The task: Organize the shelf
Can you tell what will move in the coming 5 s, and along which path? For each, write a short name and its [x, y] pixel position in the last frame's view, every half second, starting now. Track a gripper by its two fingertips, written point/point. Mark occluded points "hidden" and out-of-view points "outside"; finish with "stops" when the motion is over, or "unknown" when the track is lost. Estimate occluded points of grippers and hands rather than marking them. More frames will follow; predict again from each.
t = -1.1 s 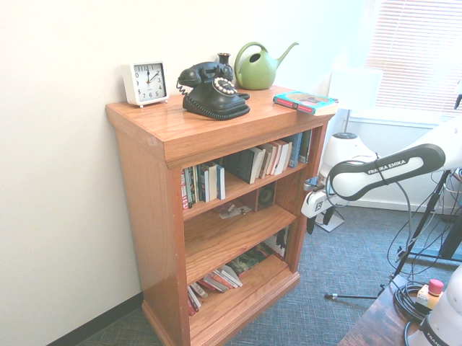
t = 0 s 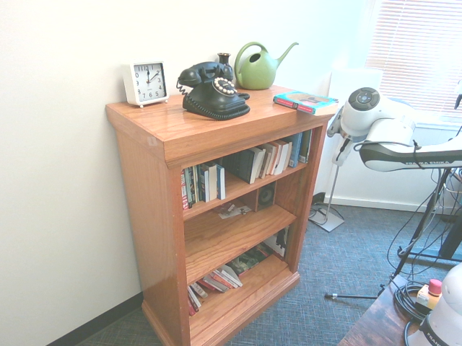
teal and red book: [305, 103] [305, 103] [305, 103] [305, 103] [305, 103] [305, 103] [305, 102] [310, 101] [337, 108] [330, 132] [300, 169]
robot gripper: [336, 154]/[346, 137] [333, 128]/[338, 103] [322, 121]/[326, 96] [315, 119]/[319, 94] [309, 116]/[313, 91] [308, 112]/[311, 94] [308, 106]/[310, 99] [314, 104]/[316, 98] [339, 111]/[343, 106] [331, 136]/[336, 132] [302, 173]/[308, 169]

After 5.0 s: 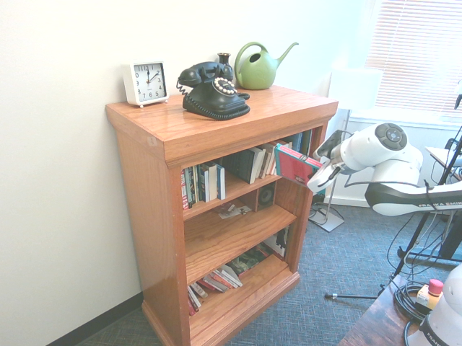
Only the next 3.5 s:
teal and red book: [300, 169] [272, 182] [252, 180] [240, 181] [232, 176] stops
robot gripper: [302, 173]/[308, 169] [274, 187]/[279, 183] [254, 185]/[259, 181] [239, 186]/[245, 182] [231, 183]/[236, 179] [225, 181]/[240, 172] [224, 180]/[244, 168] [225, 179]/[245, 167]

